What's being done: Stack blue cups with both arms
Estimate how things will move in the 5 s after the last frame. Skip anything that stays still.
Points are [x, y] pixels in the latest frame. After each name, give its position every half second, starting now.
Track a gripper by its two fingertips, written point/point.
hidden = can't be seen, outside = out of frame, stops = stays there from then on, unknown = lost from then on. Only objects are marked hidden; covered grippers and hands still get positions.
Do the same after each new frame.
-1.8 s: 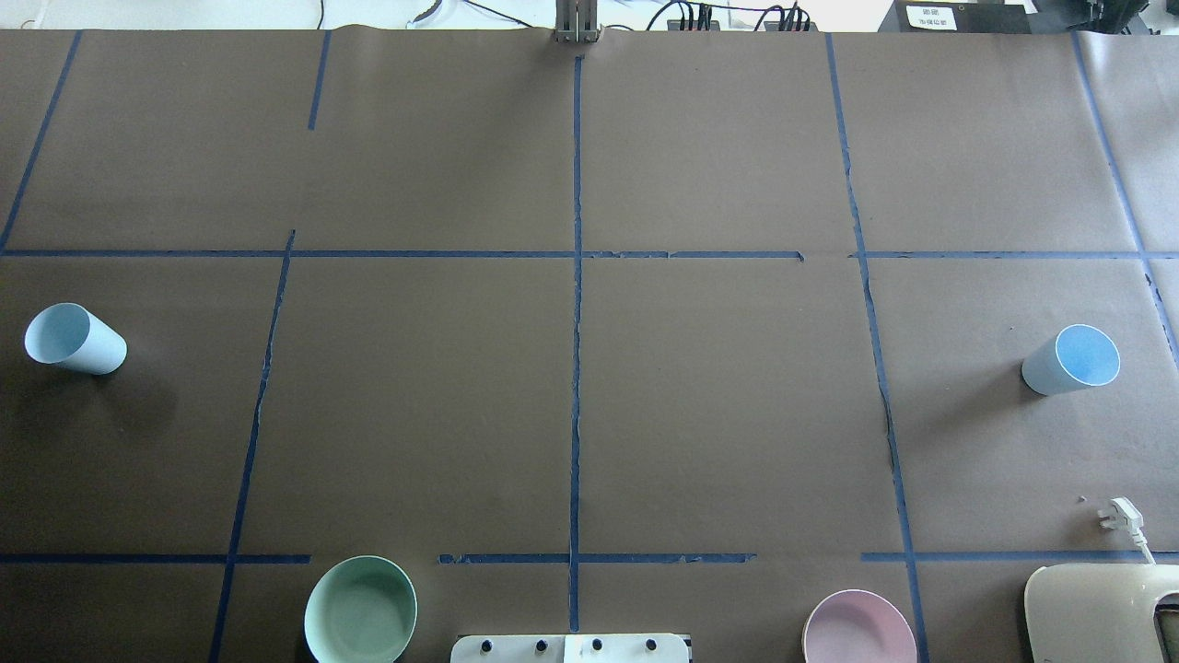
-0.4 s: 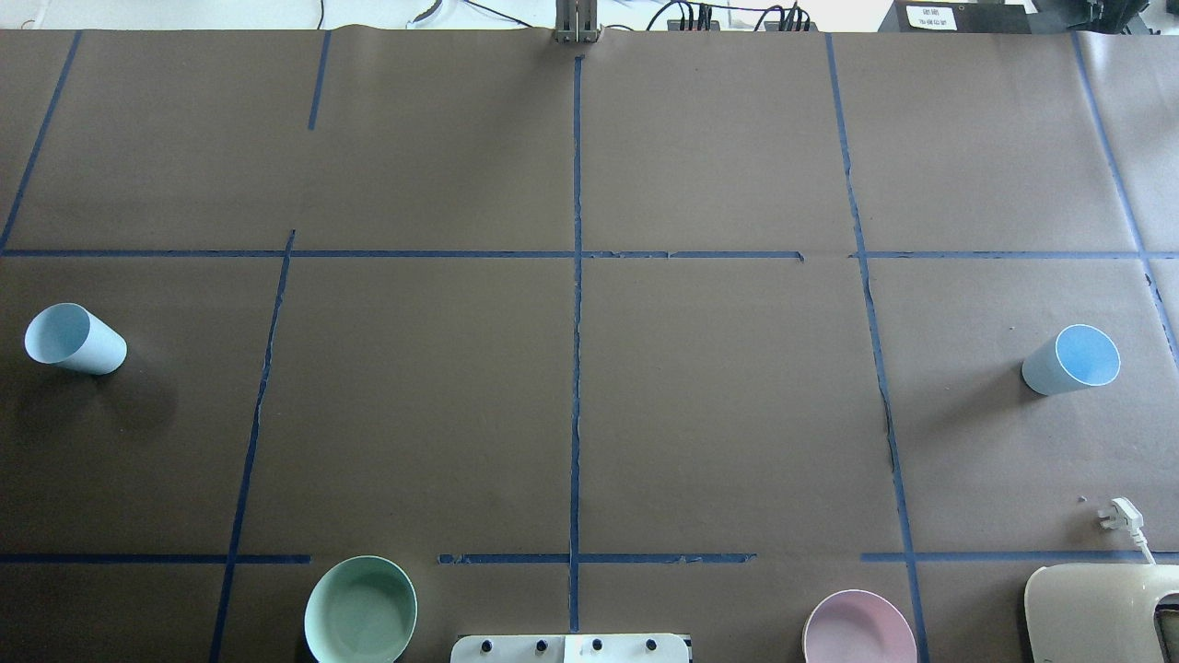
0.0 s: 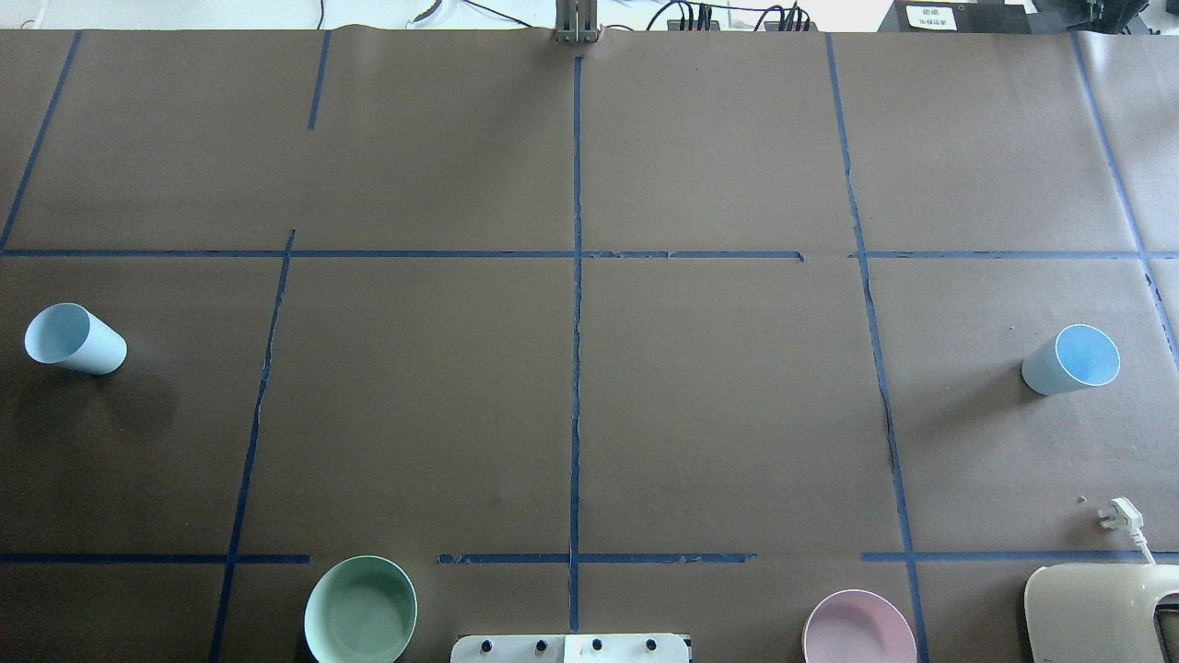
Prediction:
light blue cup: [76, 341] [76, 341] [76, 341] [76, 341] [76, 341] [193, 329] [334, 315] [475, 301] [549, 316] [595, 335] [578, 336]
left gripper: outside outside [48, 313]/[0, 313] [75, 339]/[5, 337] [73, 345]/[35, 344] [186, 335]/[160, 334] [323, 321]/[303, 321] [460, 307]/[445, 309] [532, 321]/[519, 323] [579, 340]/[565, 342] [570, 338]/[539, 340]

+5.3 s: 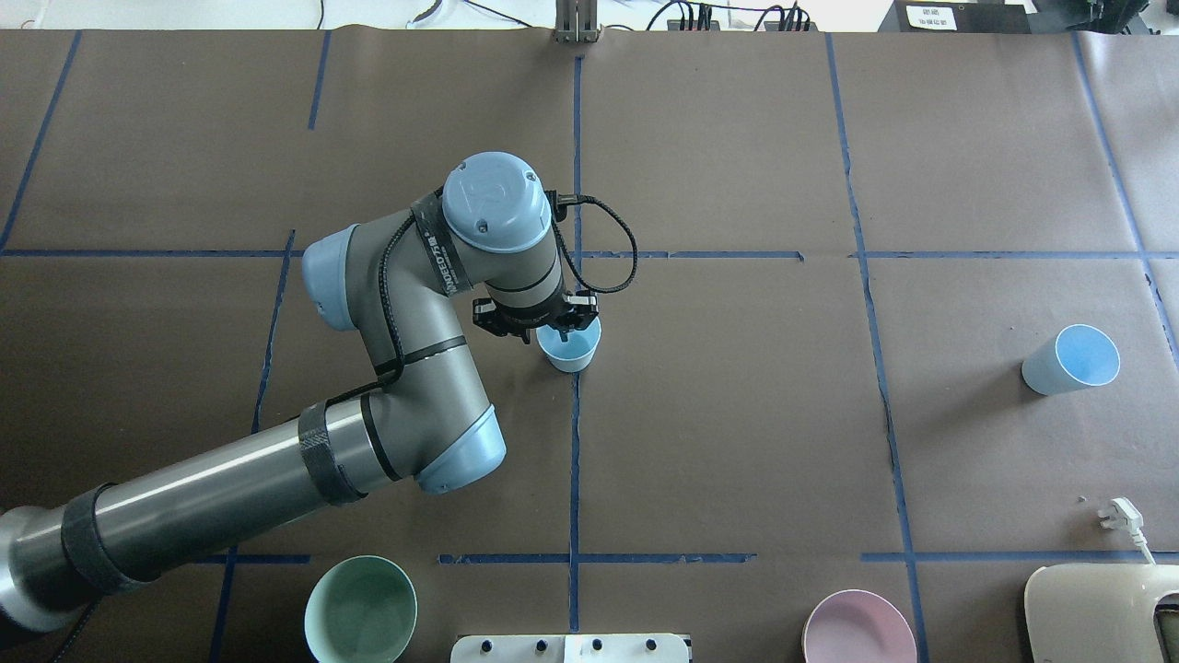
light blue cup: [1072, 359] [1072, 359] [1072, 359] [1072, 359] [1072, 359] [1072, 359] [1072, 359] [1071, 358] [1026, 329] [932, 308] [795, 313]
right gripper: outside outside outside [1172, 287]/[1177, 287] [1139, 308]/[1177, 306] [1106, 338]/[1170, 335] [1084, 357]/[1139, 355] [1078, 351]/[1094, 353] [1044, 328]/[1056, 328] [951, 309]/[964, 309] [814, 316]/[827, 317]

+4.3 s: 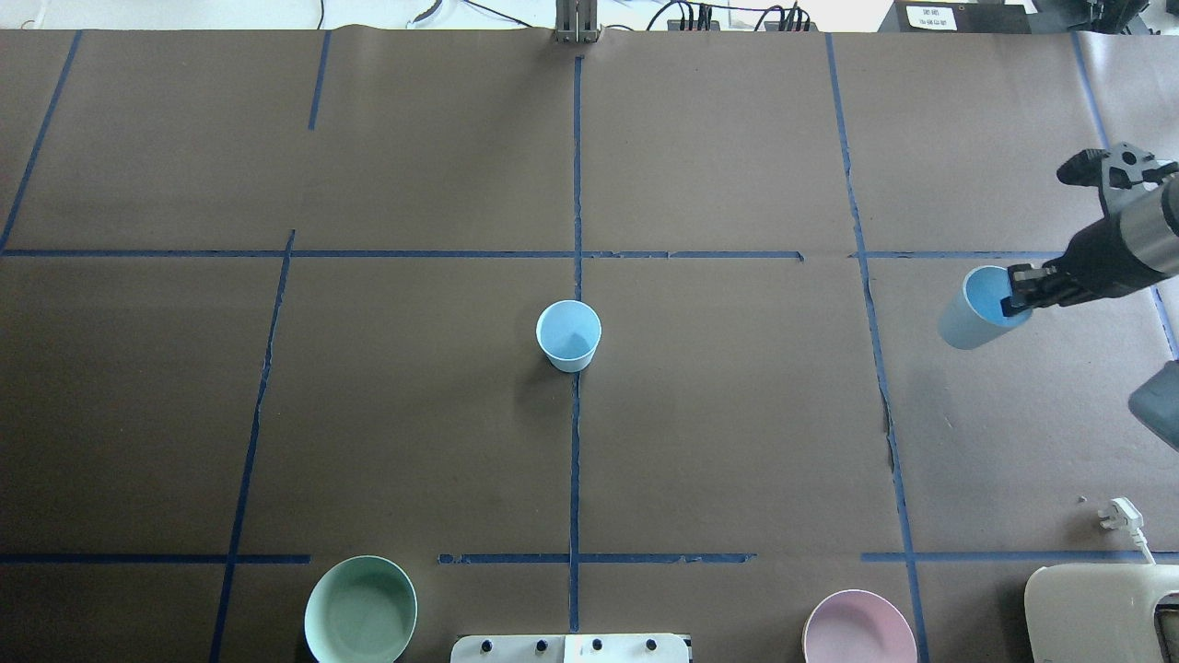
light blue cup: [986, 306] [848, 311] [711, 317] [573, 322] [567, 326] stops
right gripper: [1004, 306]/[1017, 306] [867, 313]/[880, 314] [730, 320]/[743, 321] [594, 327]/[606, 329] [671, 288]/[710, 289] [761, 246]/[828, 245] [941, 238]/[1020, 227] outside outside outside outside

